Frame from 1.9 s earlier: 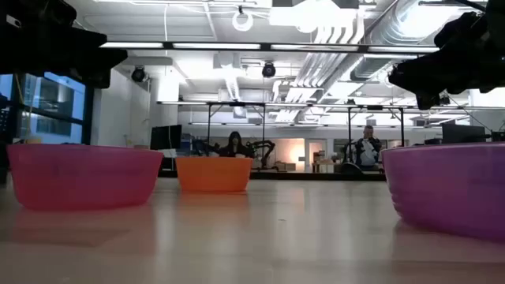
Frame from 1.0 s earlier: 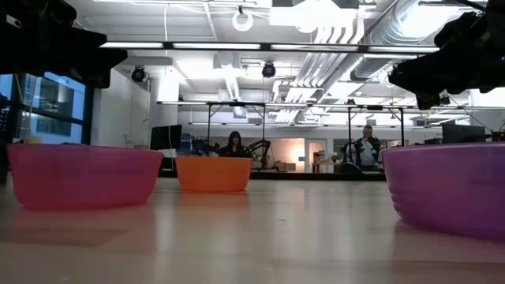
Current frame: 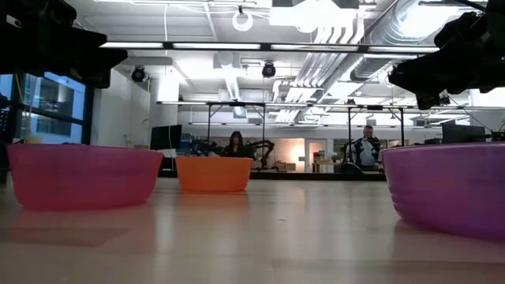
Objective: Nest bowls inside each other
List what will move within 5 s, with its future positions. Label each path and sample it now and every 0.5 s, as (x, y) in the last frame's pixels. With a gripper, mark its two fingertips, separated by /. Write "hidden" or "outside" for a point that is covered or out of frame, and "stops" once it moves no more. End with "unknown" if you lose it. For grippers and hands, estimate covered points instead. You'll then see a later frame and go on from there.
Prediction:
robot's left gripper: (126, 54)/(107, 40) (125, 52)/(108, 28) (133, 58)/(124, 32) (136, 60)/(130, 36) (134, 60)/(127, 33) (133, 62)/(124, 35) (133, 62)/(125, 35) (133, 63)/(125, 36) (131, 61)/(122, 32) (132, 63)/(124, 35) (133, 67)/(125, 39)
robot's right gripper: (396, 71)/(389, 81) (396, 71)/(389, 81) (395, 63)/(389, 76) (395, 66)/(391, 83) (391, 67)/(388, 85) (392, 38)/(387, 57) (393, 74)/(399, 87) (423, 81)/(433, 84) (428, 107)/(434, 110) (416, 119)/(424, 123) (426, 138)/(434, 137)

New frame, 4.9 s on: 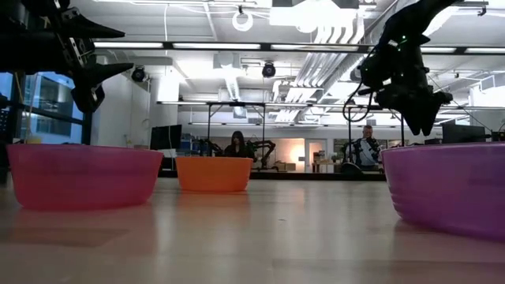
robot's left gripper: (133, 65)/(125, 38) (132, 66)/(124, 38) (130, 65)/(122, 37) (130, 74)/(123, 47) stops
robot's right gripper: (418, 135)/(427, 135) (423, 142)/(431, 141) (419, 150)/(430, 152) (399, 155)/(410, 158) (404, 167)/(415, 168) (399, 173)/(400, 173) (372, 171)/(373, 172) (351, 165)/(361, 171) (358, 151)/(367, 155) (388, 162)/(397, 162) (395, 170)/(403, 171)

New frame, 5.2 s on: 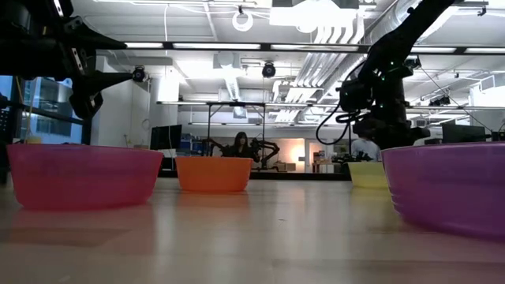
orange bowl: (214, 174) (214, 174) (214, 174) (214, 174) (214, 174) (217, 174) (223, 174) (229, 174) stops
yellow bowl: (376, 175) (353, 170) (318, 130) (269, 109) (225, 126) (218, 147) (223, 155) (229, 163) (229, 165) stops
robot's left gripper: (133, 75)/(127, 49) (133, 75)/(127, 49) (136, 80)/(132, 57) (138, 104)/(133, 90) (136, 128)/(133, 118) (137, 133)/(135, 124) (137, 133)/(135, 123) (137, 133)/(136, 124) (135, 133)/(133, 121) (82, 143)/(73, 113) (94, 125)/(88, 99)
robot's right gripper: (393, 171)/(397, 171) (371, 168)/(371, 168) (337, 133)/(337, 133) (289, 114)/(289, 114) (250, 131)/(250, 131) (247, 147)/(247, 147) (254, 152)/(254, 152) (255, 151)/(258, 152) (258, 152)/(265, 154) (251, 88)/(254, 92) (271, 47)/(273, 51)

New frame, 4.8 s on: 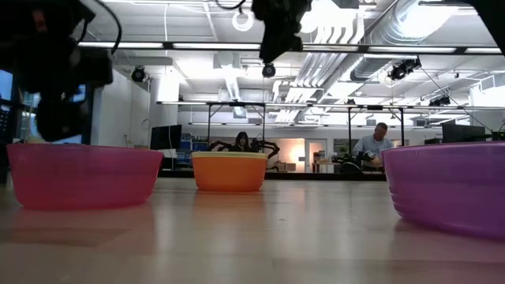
pink bowl: (84, 176) (84, 176) (84, 176) (92, 172) (158, 126) (202, 113) (223, 131) (226, 145) (229, 159) (230, 164) (230, 164)
robot's left gripper: (85, 126)/(79, 95) (100, 139)/(94, 119) (104, 171)/(100, 159) (111, 169)/(110, 169) (166, 134)/(166, 133) (203, 109)/(203, 109) (219, 136)/(219, 136) (223, 146)/(223, 146) (221, 145)/(228, 138) (178, 109)/(176, 96) (169, 94)/(164, 81)
robot's right gripper: (262, 59)/(265, 63) (283, 39)/(285, 43) (292, 40)/(294, 44) (293, 41)/(295, 44) (298, 43)/(300, 46) (302, 45)/(304, 48) (302, 44)/(304, 48) (304, 45)/(306, 48) (304, 44)/(306, 48) (326, 17)/(325, 25) (398, 21)/(393, 31)

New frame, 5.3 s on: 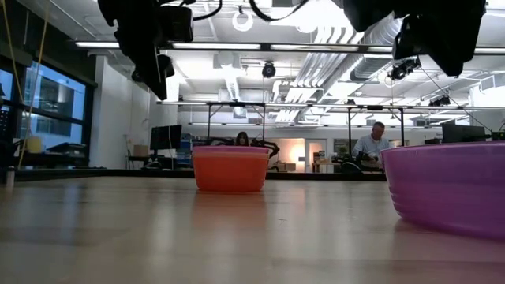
purple bowl: (472, 190) (472, 190) (472, 190) (472, 190) (472, 190) (458, 186) (403, 155) (327, 113) (272, 103) (251, 114) (238, 130)
robot's left gripper: (165, 99)/(158, 86) (168, 79)/(160, 64) (164, 61)/(159, 45) (164, 60)/(159, 44) (164, 60)/(159, 44) (164, 60)/(160, 44) (162, 62)/(158, 46) (152, 70)/(148, 58) (145, 50)/(142, 39) (142, 45)/(139, 33) (142, 45)/(139, 33)
robot's right gripper: (470, 62)/(461, 73) (478, 107)/(464, 124) (471, 157)/(464, 165) (452, 157)/(449, 165) (462, 165)/(459, 173) (455, 169)/(455, 169) (408, 151)/(408, 151) (335, 106)/(335, 106) (291, 102)/(291, 102) (269, 118)/(269, 118) (263, 133)/(263, 133)

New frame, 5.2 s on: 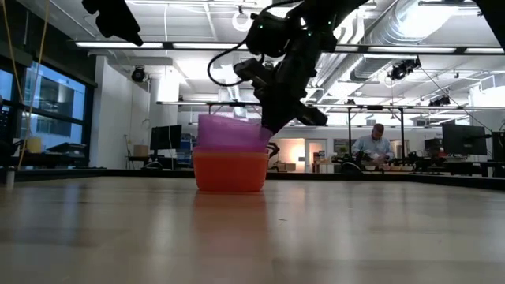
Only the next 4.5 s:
orange bowl: (230, 174) (247, 172) stops
yellow bowl: (230, 169) (248, 166) (249, 169) stops
pink bowl: (230, 164) (249, 160) (250, 164) stops
purple bowl: (234, 136) (250, 150) (250, 157) stops
robot's left gripper: (142, 45)/(139, 33) (142, 45)/(140, 33) (142, 45)/(140, 33) (130, 51)/(122, 33) (55, 75)/(25, 37) outside outside outside outside (100, 94)/(100, 94)
robot's right gripper: (263, 139)/(263, 139) (285, 151)/(285, 151) (279, 147)/(281, 149) (275, 115)/(284, 121) (293, 68)/(293, 77) (335, 3)/(332, 15) outside outside outside/(495, 4) outside

